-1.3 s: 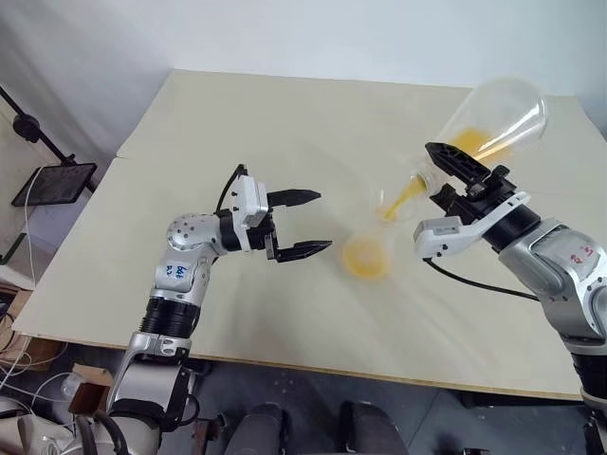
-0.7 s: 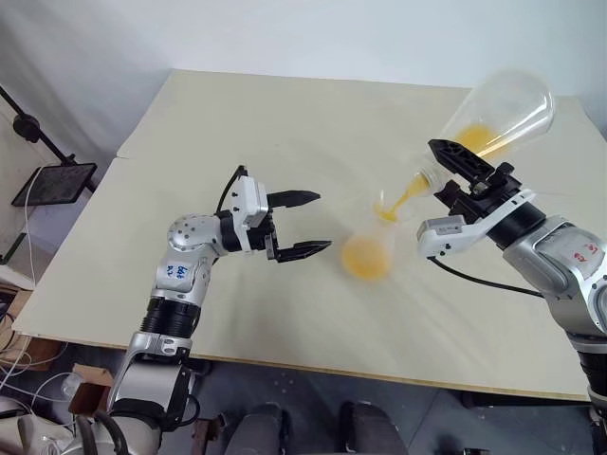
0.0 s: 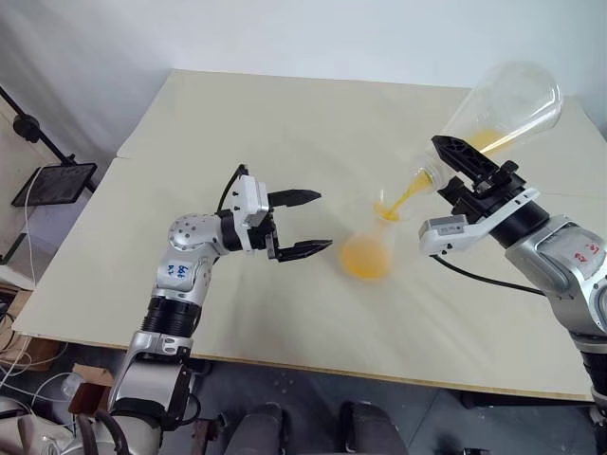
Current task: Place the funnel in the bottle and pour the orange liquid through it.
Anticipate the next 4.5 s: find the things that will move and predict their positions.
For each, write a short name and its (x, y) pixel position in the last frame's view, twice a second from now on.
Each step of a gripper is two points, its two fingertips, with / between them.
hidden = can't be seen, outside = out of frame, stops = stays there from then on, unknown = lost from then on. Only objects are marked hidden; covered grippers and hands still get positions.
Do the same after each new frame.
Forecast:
clear plastic bottle: (494, 119) (497, 119) (498, 118) (496, 118) (495, 118) (513, 118) (543, 174) (541, 214) stops
left gripper: (322, 195)/(333, 242) (322, 195)/(333, 242) (322, 195)/(334, 242) (309, 185)/(322, 231) (308, 184)/(321, 230) (309, 185)/(322, 231) (312, 187)/(325, 233) (315, 187)/(326, 233) (304, 183)/(316, 230) (259, 194)/(271, 239)
right gripper: (432, 138)/(428, 173) (434, 140)/(430, 175) (434, 139)/(431, 175) (432, 141)/(429, 176) (432, 141)/(429, 176) (476, 103)/(448, 146) (576, 136)/(541, 142) (582, 180)/(548, 176) (605, 174)/(561, 179) (570, 246)/(538, 268)

